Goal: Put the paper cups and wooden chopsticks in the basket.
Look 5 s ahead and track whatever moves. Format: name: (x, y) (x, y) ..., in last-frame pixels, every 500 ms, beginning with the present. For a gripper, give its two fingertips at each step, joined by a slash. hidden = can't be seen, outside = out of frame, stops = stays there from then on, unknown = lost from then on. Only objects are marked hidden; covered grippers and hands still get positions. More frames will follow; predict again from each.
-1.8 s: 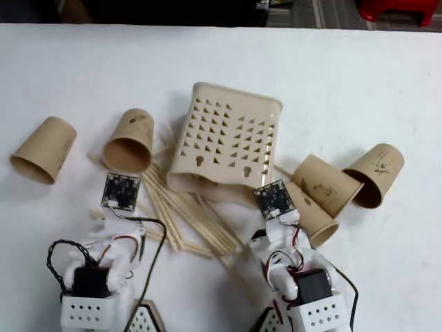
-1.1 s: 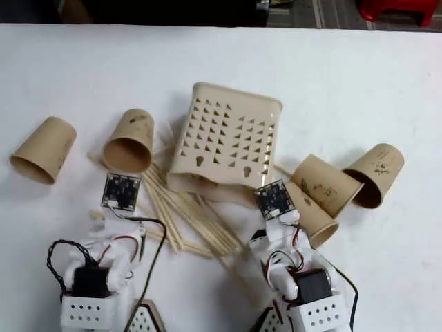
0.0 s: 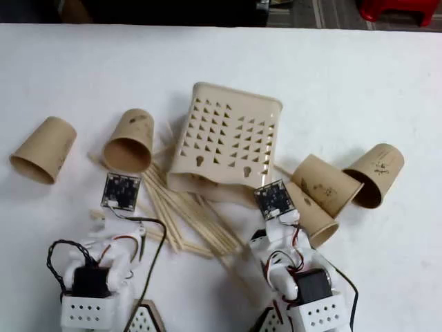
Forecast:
beige plastic basket: (225, 144) (225, 144) (225, 144) (225, 144) (225, 140) (228, 135) (229, 136) (247, 122) (265, 108) stops
brown paper cup: (130, 141) (130, 141) (130, 141) (130, 141) (130, 141) (123, 141) (105, 135) (97, 131) stops
wooden chopstick: (185, 138) (185, 138) (185, 138) (185, 138) (185, 138) (178, 146) (169, 154) stops
right gripper: (260, 219)/(267, 216) (260, 219)/(267, 216) (253, 207)/(271, 194) (247, 196)/(275, 172) (242, 184)/(272, 153) (248, 164)/(269, 135) (249, 147)/(268, 123) (257, 123)/(276, 103) (258, 99)/(278, 81) (228, 90)/(249, 73) (215, 93)/(231, 77)

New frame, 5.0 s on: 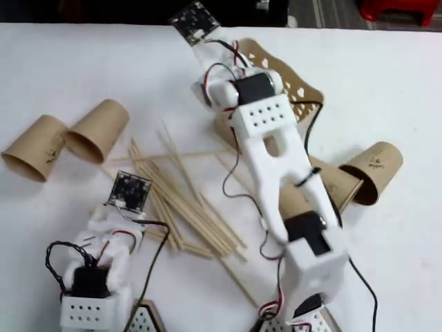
beige plastic basket: (266, 108) (256, 111) (252, 112) stops
brown paper cup: (372, 173) (372, 173) (372, 173) (372, 173) hidden (372, 173) (372, 173) (372, 173) (378, 171) (377, 147) (376, 124)
right gripper: (215, 93)/(231, 77) (207, 102)/(221, 89) (206, 100)/(219, 86) (224, 101)/(238, 88) (312, 136)/(326, 123) (348, 170)/(365, 156) (356, 182)/(382, 167) (363, 185)/(399, 170) (369, 183)/(407, 159) (379, 154)/(405, 140) (390, 125)/(403, 120)

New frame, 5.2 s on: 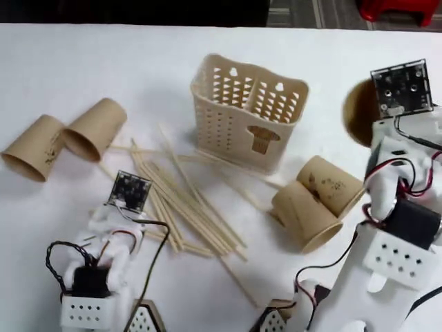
brown paper cup: (376, 114) (324, 98) (271, 83) (265, 87) (271, 97) (274, 103) stops
brown paper cup: (331, 186) (331, 186) (331, 186) (331, 186) (331, 186) (331, 186) (331, 187) (330, 188) (325, 185) (333, 185) (351, 181)
brown paper cup: (306, 216) (306, 216) (306, 216) (306, 216) (306, 216) (306, 216) (306, 216) (298, 218) (277, 223) (268, 225) (273, 224)
right gripper: (394, 113)/(403, 113) (346, 91)/(355, 89) (298, 68)/(308, 66) (305, 76)/(315, 72) (326, 92)/(335, 87) (350, 133)/(360, 127) (356, 181)/(368, 171) (351, 193)/(364, 180) (346, 190)/(356, 180) (351, 184)/(359, 177) (368, 171)/(376, 165)

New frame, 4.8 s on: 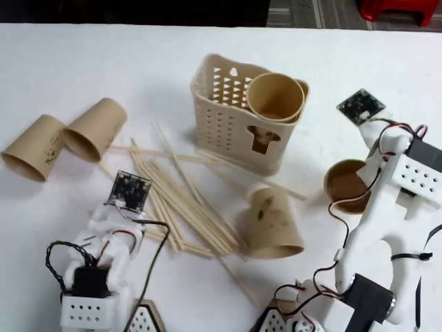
brown paper cup: (348, 187) (356, 172) (352, 133) (333, 84) (282, 75) (276, 86) (276, 93) (276, 98) stops
brown paper cup: (273, 224) (272, 224) (264, 224) stops
right gripper: (363, 178)/(371, 172) (375, 160)/(383, 154) (374, 124)/(382, 120) (363, 75)/(374, 72) (313, 61)/(324, 57) (305, 72)/(314, 68) (301, 85)/(313, 78) (294, 107)/(308, 97) (276, 162)/(287, 151) (268, 209)/(274, 192) (260, 234)/(260, 213)

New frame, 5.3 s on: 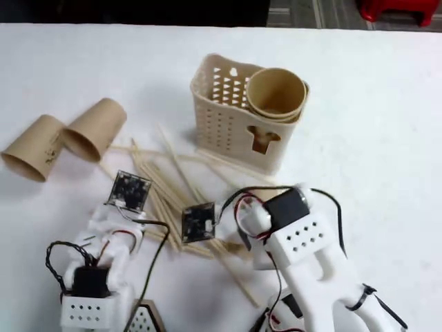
brown paper cup: (264, 223) (264, 223) (262, 221) (259, 213) (256, 202) (250, 174) (246, 106) (268, 72) (272, 85) (276, 93) (276, 93)
left gripper: (115, 201)/(122, 203) (115, 201)/(122, 203) (115, 201)/(122, 203) (115, 201)/(122, 203) (115, 201)/(122, 203) (115, 201)/(122, 203) (115, 201)/(122, 203) (115, 201)/(122, 203) (115, 201)/(122, 203) (109, 199)/(116, 201) (81, 190)/(87, 191)
right gripper: (254, 252)/(251, 227) (255, 246)/(253, 231) (256, 239)/(255, 230) (257, 223)/(258, 214) (259, 200)/(263, 192) (258, 163)/(266, 155) (265, 91)/(274, 84) (297, 51)/(306, 48) (297, 74)/(305, 72) (294, 113)/(304, 111) (281, 159)/(288, 157)

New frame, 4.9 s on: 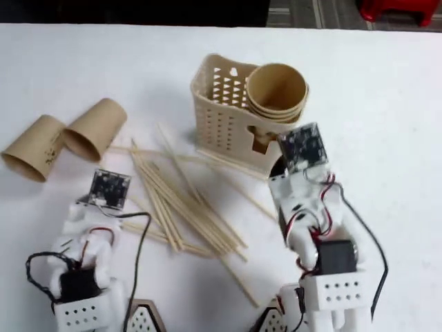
brown paper cup: (95, 130) (95, 130) (95, 130) (95, 130) (100, 128) (110, 125) (122, 125) (174, 108) (223, 95) (262, 91) (285, 89)
left gripper: (93, 193)/(99, 194) (48, 181)/(53, 182) (42, 154)/(49, 161) (49, 136)/(62, 149) (69, 129)/(87, 141) (88, 132)/(97, 138) (99, 131)/(106, 136) (144, 117)/(152, 122) (188, 104)/(197, 110) (230, 96)/(240, 103) (256, 86)/(267, 91)
right gripper: (282, 157)/(289, 155) (278, 165)/(286, 163) (274, 166)/(282, 164) (272, 167)/(280, 165) (272, 167)/(280, 165) (272, 167)/(280, 165) (276, 166)/(283, 164) (295, 161)/(303, 160) (313, 156)/(320, 156) (324, 154)/(331, 155) (324, 154)/(331, 155)

